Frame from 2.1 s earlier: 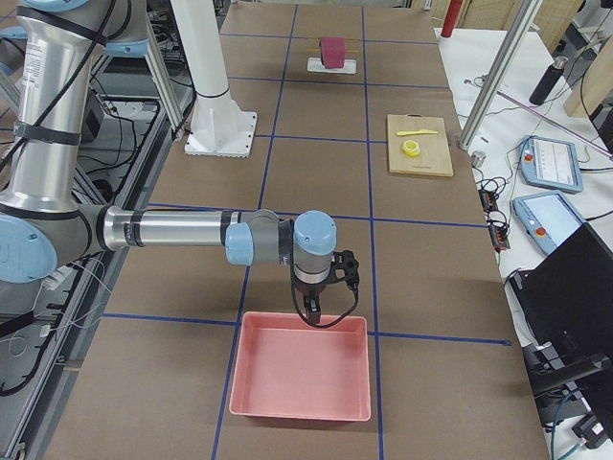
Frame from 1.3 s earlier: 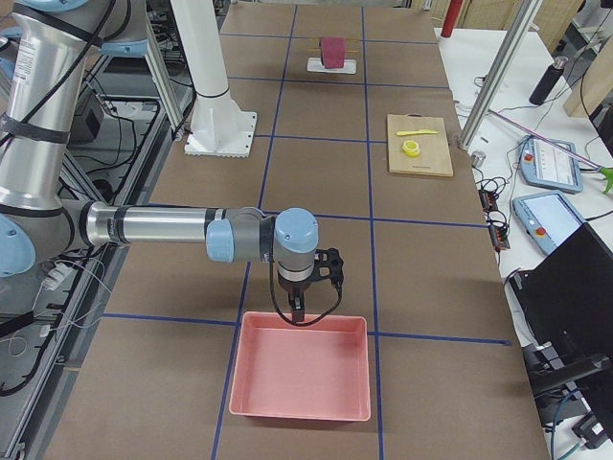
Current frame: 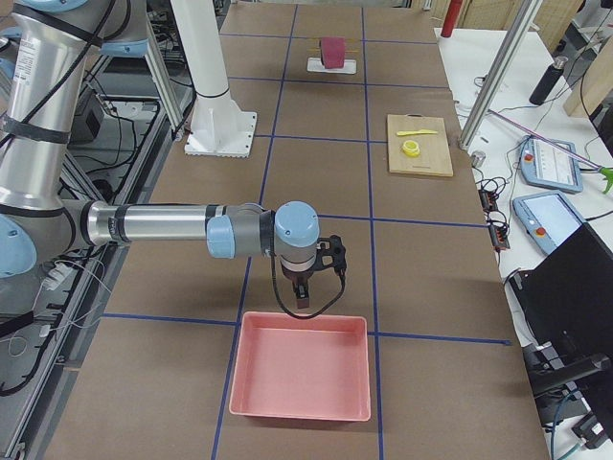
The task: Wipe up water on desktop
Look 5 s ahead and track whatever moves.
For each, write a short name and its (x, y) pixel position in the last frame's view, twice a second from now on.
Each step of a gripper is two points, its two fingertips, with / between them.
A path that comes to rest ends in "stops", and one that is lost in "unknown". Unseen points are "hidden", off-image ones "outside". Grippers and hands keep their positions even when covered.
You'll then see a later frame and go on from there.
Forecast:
robot's left gripper: outside outside/(336, 3) (341, 4)/(339, 9) (339, 18)/(338, 24) (338, 27)/(337, 32) (337, 33)/(336, 39) (337, 35)/(336, 40) stops

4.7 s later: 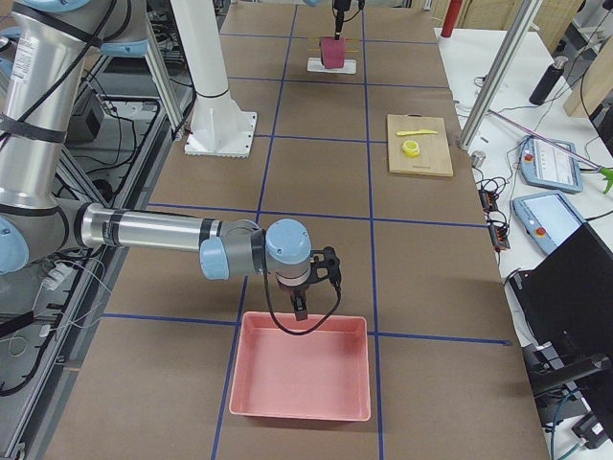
pink cloth: (332, 53) (332, 52) (332, 52) (338, 52) (344, 52) (346, 62) (346, 78) (346, 94) (341, 101) (337, 106) (334, 107)
robot's left gripper: (335, 38)/(334, 42) (334, 40)/(334, 42) (334, 41)/(334, 41) (333, 37)/(333, 37) (345, 35)/(345, 35) (348, 49)/(348, 50) (346, 70)/(346, 70) (348, 81)/(349, 81) (344, 89)/(345, 89) (338, 93)/(339, 93) (336, 94)/(337, 94)
robot's right gripper: (294, 280)/(301, 312) (294, 280)/(301, 312) (294, 280)/(300, 312) (294, 279)/(301, 311) (305, 257)/(314, 287) (318, 204)/(326, 231) (320, 145)/(328, 168) (308, 108)/(319, 129) (301, 96)/(313, 115) stops

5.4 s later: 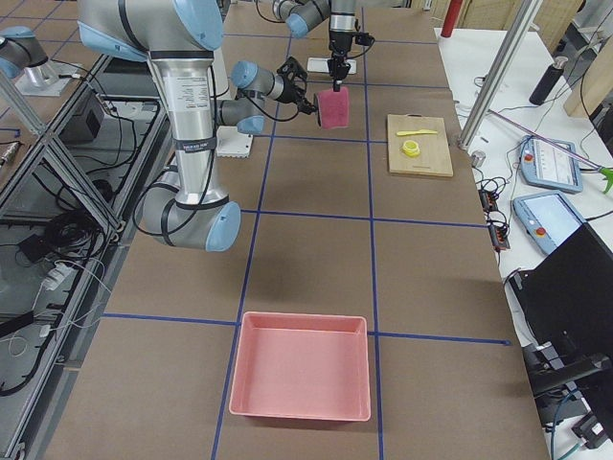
pink cloth: (332, 107) (330, 108) (329, 107) (328, 106) (328, 108) (330, 119) (340, 154) (352, 200) (341, 218) (326, 221) (313, 211)
robot's left gripper: (336, 93)/(336, 93) (332, 94)/(333, 94) (331, 93)/(332, 93) (331, 92)/(331, 92) (330, 90)/(331, 90) (342, 75)/(350, 76) (351, 52)/(360, 53) (351, 42)/(359, 43) (350, 40)/(358, 42) (355, 33)/(360, 36) (356, 32)/(361, 35)
robot's right gripper: (305, 95)/(316, 110) (309, 92)/(319, 105) (315, 92)/(324, 104) (318, 95)/(323, 102) (320, 98)/(321, 99) (321, 107)/(321, 108) (330, 136)/(330, 137) (349, 193)/(350, 195) (346, 219)/(346, 221) (321, 213)/(321, 215) (311, 188)/(311, 189)

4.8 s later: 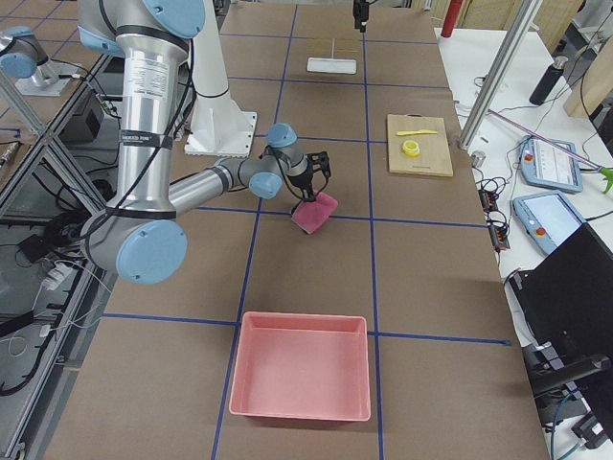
pink cloth: (314, 213) (312, 207) (310, 201) (308, 198) (306, 201) (305, 203) (304, 201) (303, 197) (303, 198) (312, 223) (318, 264)
robot's left gripper: (356, 32)/(361, 35) (356, 32)/(361, 35) (356, 31)/(360, 35) (361, 16)/(360, 21) (359, 1)/(357, 7) outside/(357, 3) stops
robot's right gripper: (313, 200)/(313, 201) (306, 168)/(306, 169) (307, 182)/(307, 183) (308, 215)/(308, 216) (306, 235)/(306, 236) (305, 207)/(305, 208) (300, 164)/(300, 165) (300, 170)/(300, 171) (304, 193)/(304, 194) (316, 217)/(316, 218) (319, 257)/(320, 258)

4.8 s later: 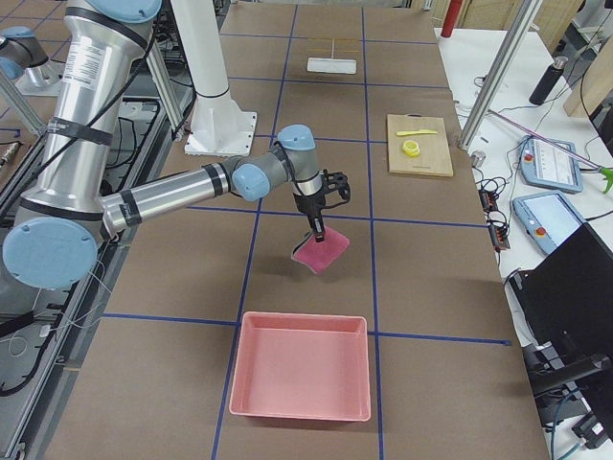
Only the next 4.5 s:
pink cloth: (321, 250) (314, 292) (307, 333) (301, 368) stops
robot's left gripper: outside/(356, 2) outside/(356, 2) outside/(355, 1) outside/(355, 1) outside outside outside stops
robot's right gripper: (320, 239)/(320, 240) (314, 301)/(314, 302) (299, 335)/(302, 344) (301, 323)/(310, 355) (321, 316)/(330, 350) (324, 302)/(332, 335) (322, 295)/(330, 328) stops

